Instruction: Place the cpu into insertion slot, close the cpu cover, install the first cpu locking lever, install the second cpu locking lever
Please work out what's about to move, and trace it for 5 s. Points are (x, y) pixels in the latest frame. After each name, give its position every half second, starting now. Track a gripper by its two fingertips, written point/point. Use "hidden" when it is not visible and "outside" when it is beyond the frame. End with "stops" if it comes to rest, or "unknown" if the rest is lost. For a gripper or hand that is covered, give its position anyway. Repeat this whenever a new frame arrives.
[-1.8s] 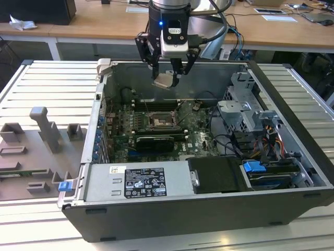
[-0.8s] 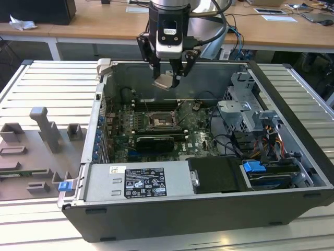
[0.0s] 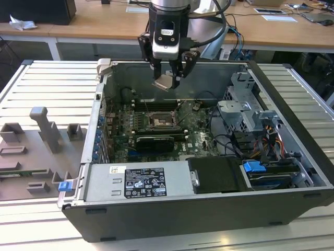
gripper: (174, 88)/(159, 81) (174, 88)/(159, 81) (174, 89)/(159, 81) (174, 89)/(159, 82) (174, 90)/(160, 82) (174, 91)/(160, 82) (174, 91)/(161, 82) (174, 91)/(161, 82) (174, 92)/(162, 83) stops

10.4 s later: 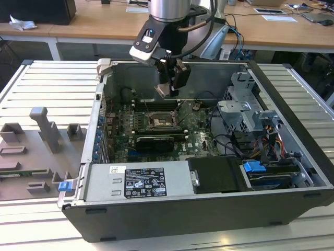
silver CPU chip: (164, 90) (164, 91) (164, 91) (164, 92) (164, 93) (163, 96) (163, 98) stops
gripper: (173, 97)/(164, 86) (172, 98)/(165, 87) (172, 98)/(165, 87) (172, 99)/(165, 88) (171, 101)/(166, 89) (169, 103)/(165, 92) (168, 106)/(164, 94) stops

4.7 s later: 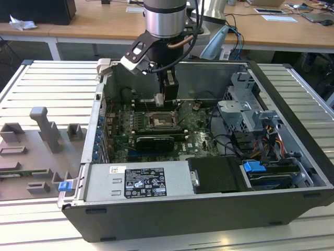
silver CPU chip: (162, 100) (162, 100) (162, 101) (162, 102) (162, 102) (162, 103) (162, 104) (162, 106) (161, 108) (161, 111) (161, 113)
gripper: (168, 107)/(164, 96) (168, 108)/(164, 96) (168, 108)/(164, 97) (167, 109)/(164, 97) (167, 110)/(164, 98) (167, 110)/(164, 99) (167, 112)/(164, 100) (167, 114)/(164, 102) (166, 116)/(164, 104) (166, 118)/(164, 106) (166, 121)/(163, 110)

